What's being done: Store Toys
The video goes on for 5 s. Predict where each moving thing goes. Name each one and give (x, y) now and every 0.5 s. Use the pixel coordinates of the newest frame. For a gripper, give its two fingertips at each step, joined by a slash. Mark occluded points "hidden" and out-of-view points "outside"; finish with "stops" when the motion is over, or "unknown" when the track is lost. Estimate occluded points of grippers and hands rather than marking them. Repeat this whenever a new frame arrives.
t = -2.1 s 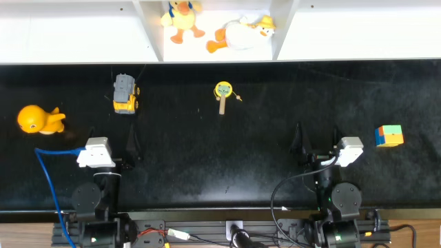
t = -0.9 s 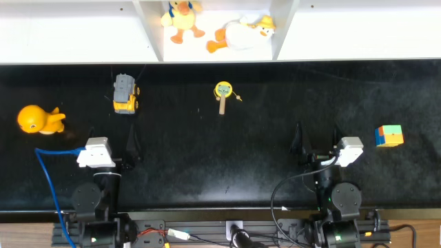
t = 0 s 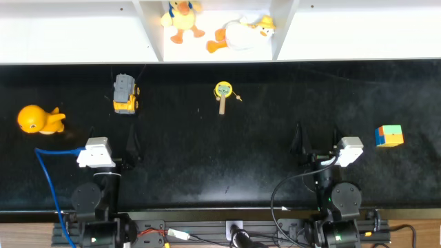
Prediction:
orange rubber dinosaur toy: (41, 120) (41, 120) (41, 120) (41, 120) (41, 120) (41, 120) (41, 120) (41, 120) (41, 119) (40, 110) (36, 76)
robot's left gripper: (98, 127)/(134, 126) (93, 127)/(130, 124) (68, 135)/(108, 126) (4, 74)/(53, 61) outside/(19, 83) (4, 109)/(44, 99) (15, 122)/(52, 111) (22, 125)/(58, 114) (27, 121)/(50, 114) (34, 114)/(43, 111) (25, 71)/(32, 70)

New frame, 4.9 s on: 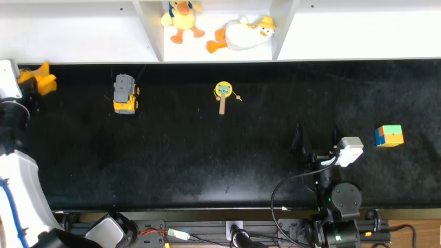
orange rubber dinosaur toy: (33, 81) (46, 58) (35, 45) (38, 39) (46, 32) (42, 33) (40, 33) (41, 30) stops
robot's left gripper: (26, 80)/(34, 79) (41, 58)/(47, 56) (29, 45)/(34, 43) (33, 37)/(38, 35) (42, 31)/(47, 30) (33, 29)/(37, 27) (36, 32)/(40, 30) (25, 37)/(51, 24) (24, 39)/(55, 24) (24, 40)/(55, 25) (21, 45)/(55, 31)

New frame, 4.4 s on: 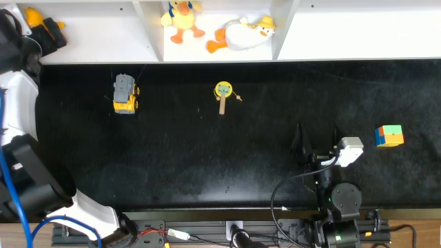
yellow and grey toy truck: (125, 94) (125, 94) (125, 94) (125, 94) (125, 94) (125, 94) (125, 94) (122, 89) (112, 61) (113, 42) (115, 35)
robot's left gripper: (24, 40)/(55, 25) (20, 42)/(54, 27) (21, 59)/(58, 46) (58, 77)/(100, 73) (102, 103)/(137, 103) (109, 97)/(141, 97) (116, 96)/(136, 96) (116, 98)/(135, 98) (101, 69)/(123, 69) (105, 44)/(126, 44) (107, 35)/(127, 35)

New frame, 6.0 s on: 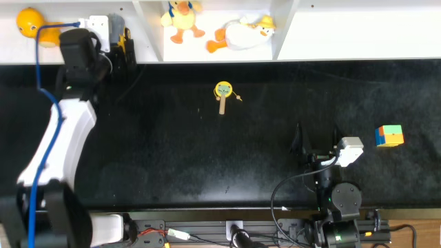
robot's left gripper: (97, 42)/(133, 43) (85, 83)/(125, 83) (83, 121)/(125, 120) (86, 121)/(128, 122) (100, 123)/(136, 122) (100, 128)/(134, 125) stops
robot's right gripper: (299, 123)/(333, 124) (299, 123)/(333, 124) (299, 123)/(333, 124) (299, 123)/(333, 124) (299, 123)/(333, 124) (299, 123)/(333, 124) (299, 123)/(333, 124) (299, 123)/(333, 124) (299, 123)/(333, 124) (288, 128)/(319, 125) (289, 116)/(325, 115)

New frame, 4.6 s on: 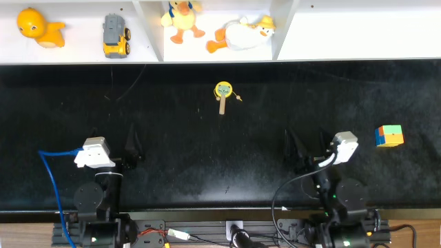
yellow rattle drum with wooden handle: (223, 95) (223, 95) (223, 95) (223, 95) hidden hidden hidden (223, 97) (229, 100) hidden (318, 78)
robot's right gripper: (286, 130)/(317, 126) (287, 110)/(323, 109) (233, 117)/(268, 108) (211, 122)/(243, 116) (205, 113)/(237, 107) (203, 107)/(234, 103) (211, 108)/(228, 106) (217, 108)/(221, 108) (228, 113)/(231, 113) (255, 100)/(259, 100) (318, 95)/(322, 96)

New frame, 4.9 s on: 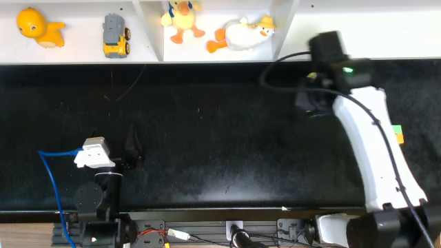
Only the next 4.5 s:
yellow rattle drum with wooden handle: (318, 85) (319, 50) (309, 48) (306, 42) (303, 37) stops
robot's right gripper: (311, 102)/(316, 103) (313, 63)/(318, 63) (305, 61)/(309, 60) (304, 45)/(308, 44) (291, 50)/(324, 48) (340, 84)/(375, 104) (413, 134)/(425, 172) (411, 132)/(420, 167) (390, 114)/(402, 146) (379, 123)/(392, 154)

